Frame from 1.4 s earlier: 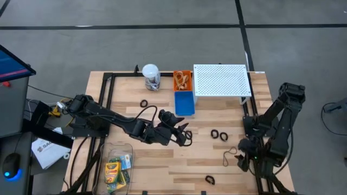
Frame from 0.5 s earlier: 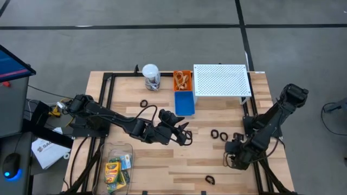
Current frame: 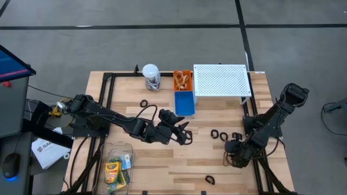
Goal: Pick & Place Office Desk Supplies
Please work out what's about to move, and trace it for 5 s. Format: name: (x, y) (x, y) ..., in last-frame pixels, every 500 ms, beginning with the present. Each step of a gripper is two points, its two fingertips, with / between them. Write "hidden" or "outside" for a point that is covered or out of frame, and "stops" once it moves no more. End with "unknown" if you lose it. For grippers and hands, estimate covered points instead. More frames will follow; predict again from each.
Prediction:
thin dark rubber band: (229, 155) (218, 154) (208, 153) (195, 140) (179, 119) (169, 117) (170, 117) (169, 113) (165, 104) (178, 90) (182, 87)
robot's left gripper: (185, 117)/(189, 121) (185, 117)/(189, 121) (181, 120)/(184, 124) (161, 124)/(164, 129) (153, 111)/(154, 118) (166, 108)/(165, 118) (172, 113)/(171, 119) (168, 113)/(168, 113) (165, 104)/(165, 104) (180, 86)/(180, 86) (184, 75)/(184, 75)
robot's right gripper: (227, 156)/(228, 150) (224, 153)/(224, 151) (215, 161)/(215, 161) (197, 135)/(197, 135) (177, 114)/(177, 114) (172, 115)/(172, 115) (172, 114)/(172, 114) (170, 111)/(170, 110) (181, 98)/(181, 96) (197, 97)/(197, 95) (205, 95)/(205, 92)

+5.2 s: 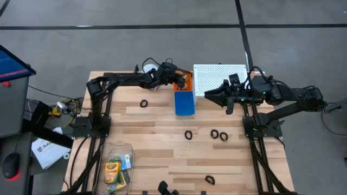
black hair tie: (144, 103) (144, 103) (144, 103) (144, 103) (144, 103) hidden hidden hidden hidden (179, 100) (181, 97)
robot's left gripper: (182, 76)/(182, 76) (183, 77)/(183, 77) (183, 74)/(186, 76) (188, 83)/(190, 87) (146, 116)/(145, 122) (139, 105)/(142, 109) (145, 105)/(148, 107) (146, 105)/(147, 106) (158, 117)/(158, 117) (178, 105)/(178, 105) (183, 100)/(183, 100)

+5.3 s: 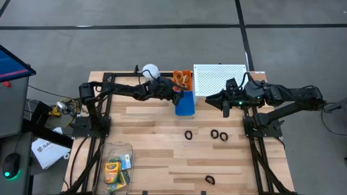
black hair tie: (182, 95) (183, 99) (183, 101) (183, 102) (183, 102) (183, 102) (183, 102) (183, 102) (183, 102) (183, 102) hidden
black hair tie: (224, 136) (224, 136) (224, 136) hidden hidden hidden hidden hidden (192, 121) (181, 105) hidden
robot's left gripper: (182, 96)/(183, 96) (184, 95)/(186, 97) (180, 97)/(182, 99) (180, 90)/(182, 94) (163, 78)/(164, 83) (161, 79)/(162, 83) (162, 79)/(163, 83) (161, 83)/(163, 87) (161, 91)/(163, 95) stops
robot's right gripper: (205, 100)/(206, 98) (206, 101)/(207, 99) (206, 100)/(207, 97) (213, 108)/(215, 106) (215, 130)/(217, 127) (220, 137)/(223, 135) (221, 142)/(224, 140) (219, 141)/(220, 140) (191, 123)/(191, 122) (176, 105)/(176, 105) (178, 106)/(179, 105)

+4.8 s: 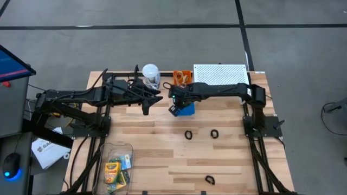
black hair tie: (215, 134) (215, 134) (215, 134) hidden hidden hidden hidden (208, 140) (197, 125) (185, 107) (182, 104)
robot's right gripper: (177, 105)/(177, 105) (178, 105)/(179, 104) (179, 101)/(182, 97) (194, 120)/(198, 117) (204, 129)/(208, 127) (208, 135)/(214, 133) (209, 136)/(213, 135) (204, 138)/(204, 138) (183, 116)/(183, 116) (181, 99)/(181, 99) (181, 97)/(182, 96)

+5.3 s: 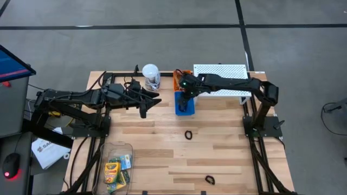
black hair tie: (188, 135) (188, 135) (188, 135) (188, 135) (188, 135) hidden hidden hidden hidden (182, 107) (182, 107)
robot's left gripper: (160, 95)/(162, 99) (159, 95)/(161, 100) (160, 98)/(162, 103) (160, 103)/(161, 109) (160, 104)/(161, 109) (160, 104)/(161, 109) (160, 102)/(161, 107) (159, 99)/(161, 103) (159, 98)/(161, 103) (159, 99)/(161, 103) (159, 101)/(161, 106)
robot's right gripper: (180, 97)/(184, 94) (194, 114)/(197, 111) (187, 130)/(192, 128) (190, 134)/(194, 132) (189, 139)/(193, 136) (191, 141)/(191, 141) (175, 114)/(175, 114) (180, 94)/(180, 94) (182, 102)/(182, 102) (184, 101)/(187, 99) (184, 110)/(188, 106)

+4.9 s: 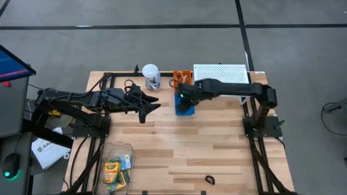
black hair tie: (210, 180) (210, 180) (210, 180) (210, 180) (210, 180) (210, 180) (198, 170) (182, 137) (180, 111) (182, 105) (182, 106)
robot's left gripper: (159, 100)/(161, 105) (158, 109)/(160, 115) (158, 115)/(158, 120) (158, 124)/(158, 130) (164, 131)/(164, 137) (163, 132)/(163, 138) (163, 133)/(163, 139) (163, 131)/(164, 137) (158, 112)/(159, 119) (153, 98)/(155, 104) (155, 98)/(157, 103)
robot's right gripper: (183, 105)/(187, 102) (200, 141)/(205, 138) (213, 169)/(218, 165) (212, 176)/(217, 173) (213, 182)/(217, 178) (211, 178)/(214, 176) (203, 171)/(203, 170) (183, 134)/(184, 134) (183, 100)/(183, 100) (186, 97)/(186, 97) (186, 98)/(188, 96)

